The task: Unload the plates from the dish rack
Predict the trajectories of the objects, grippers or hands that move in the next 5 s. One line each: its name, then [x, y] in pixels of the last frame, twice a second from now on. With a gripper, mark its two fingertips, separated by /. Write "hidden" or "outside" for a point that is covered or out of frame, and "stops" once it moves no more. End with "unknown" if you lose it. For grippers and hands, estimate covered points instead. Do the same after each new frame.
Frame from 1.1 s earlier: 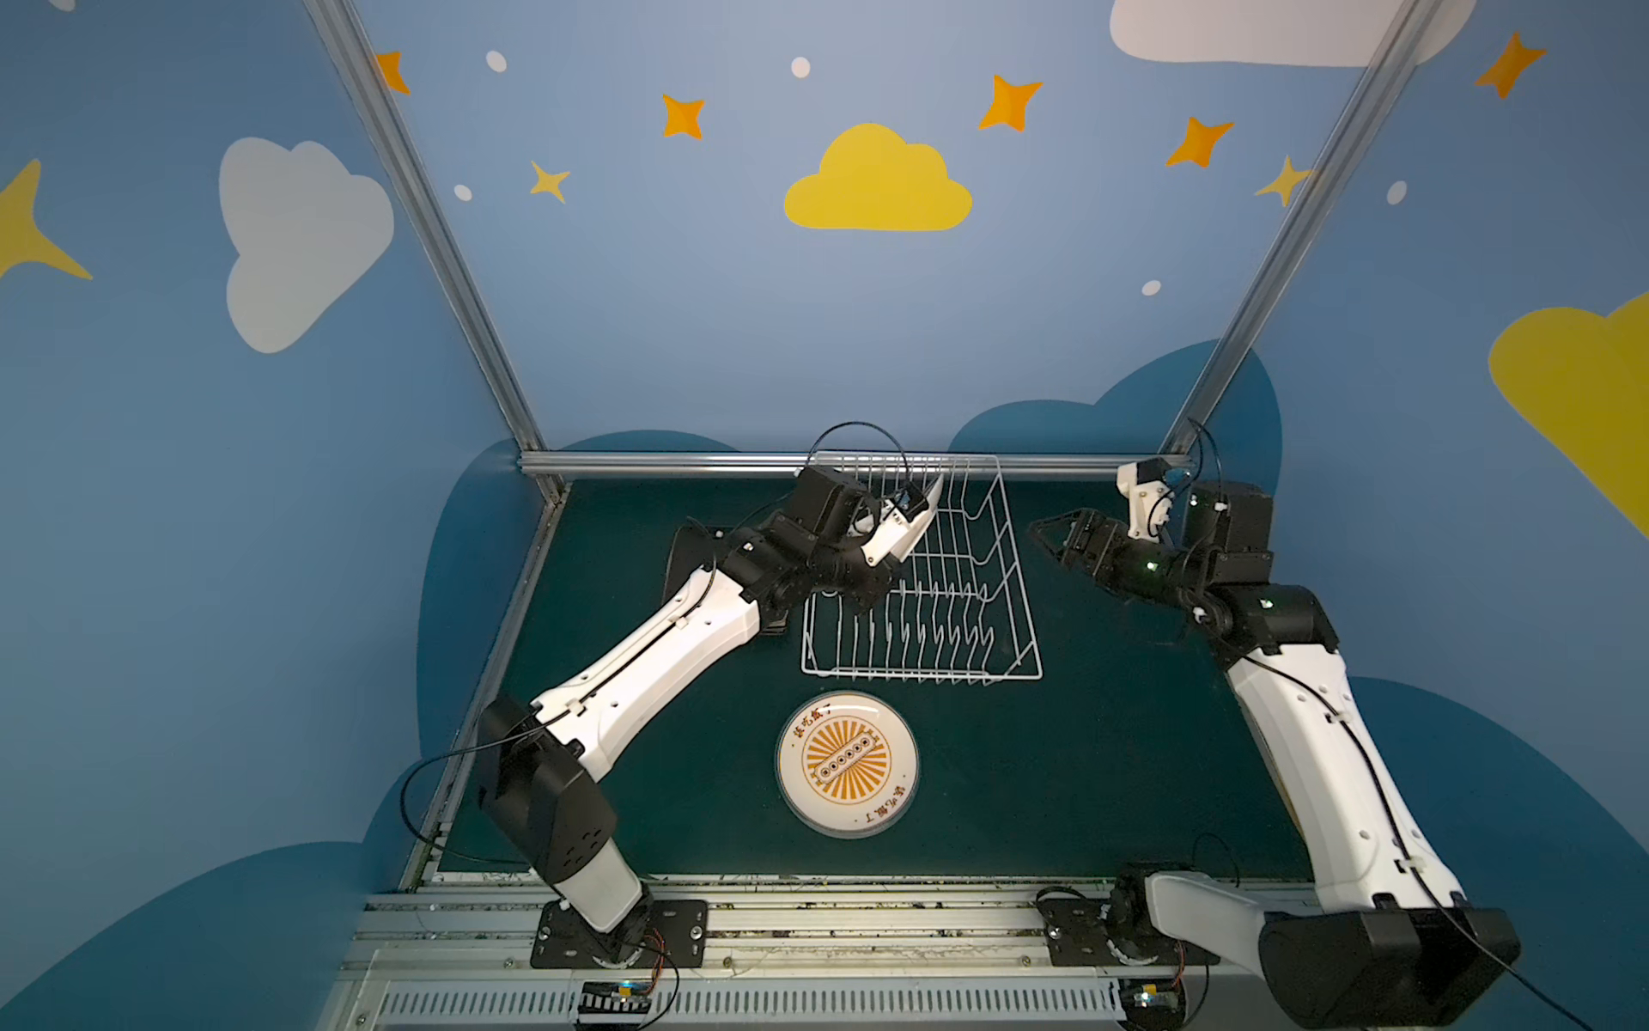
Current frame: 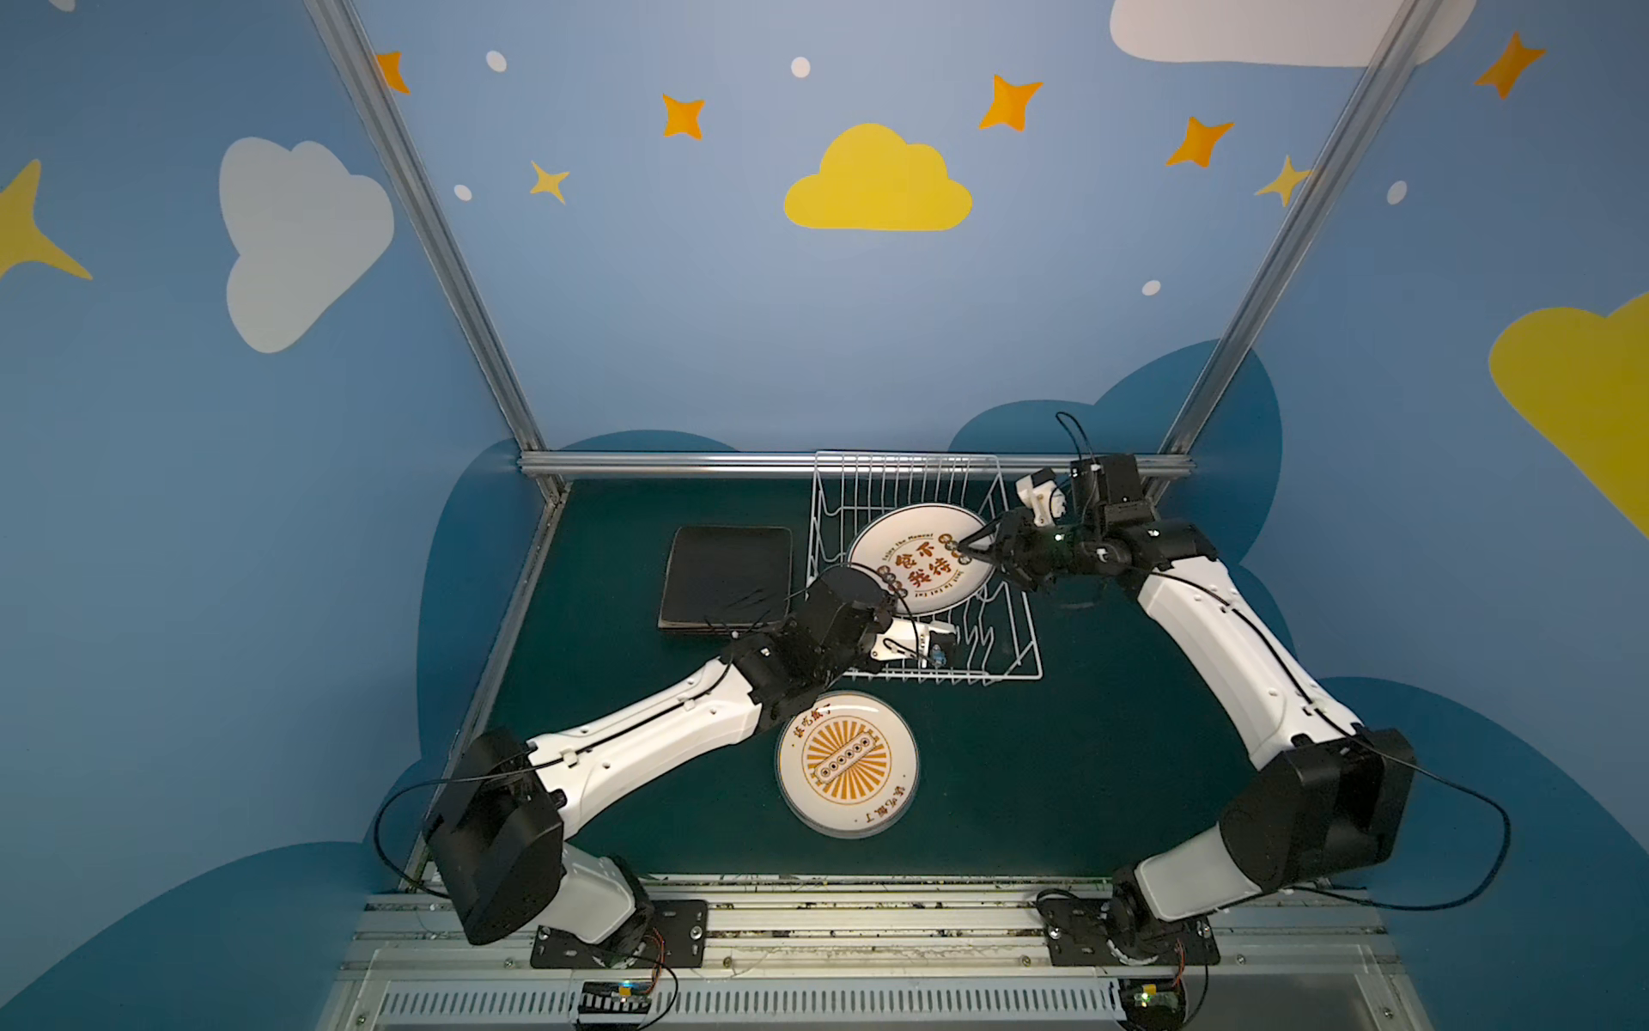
white plate with red characters: [920, 557] [915, 562] [936, 565] [954, 575] [930, 677] [906, 709] [881, 742] [868, 756] [863, 758] stops
robot's left gripper: [898, 599]/[897, 601] [895, 603]/[894, 608] [878, 567]/[881, 633] [775, 558]/[820, 621] [755, 605]/[800, 657] [742, 602]/[790, 642] [732, 593]/[783, 629] [736, 585]/[786, 620] stops
robot's right gripper: [960, 546]/[977, 562] [963, 563]/[964, 564] [977, 560]/[978, 561] [1005, 575]/[1006, 576] [983, 682]/[984, 683] [945, 747]/[946, 747] [919, 729]/[920, 730] [905, 736]/[911, 738] [896, 735]/[916, 744] [891, 733]/[920, 745] [887, 726]/[927, 741]

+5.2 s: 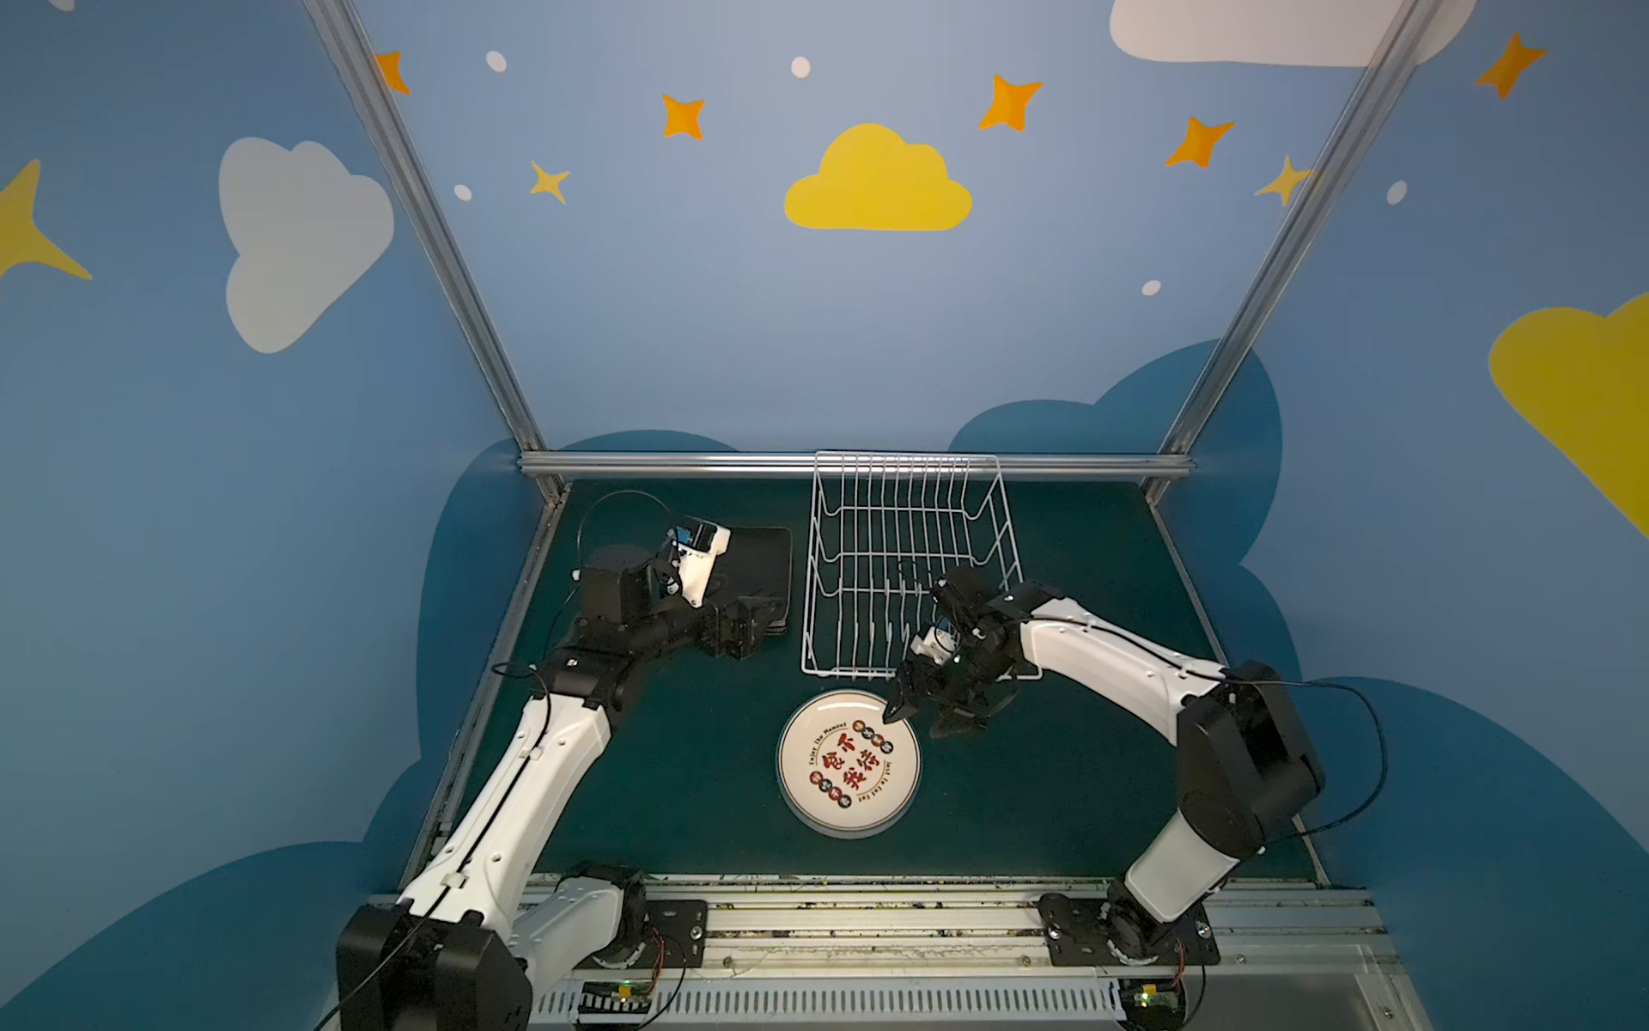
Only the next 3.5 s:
robot's left gripper: [733, 580]/[782, 607] [693, 543]/[754, 567] [625, 612]/[694, 615] [596, 655]/[662, 642] [598, 648]/[661, 634] [614, 632]/[675, 623] [631, 633]/[691, 630] [632, 632]/[692, 629]
robot's right gripper: [886, 721]/[929, 736] [912, 664]/[957, 659] [1063, 588]/[1126, 595] [1093, 627]/[1153, 646] [1087, 633]/[1144, 652] [1064, 632]/[1119, 645] stops

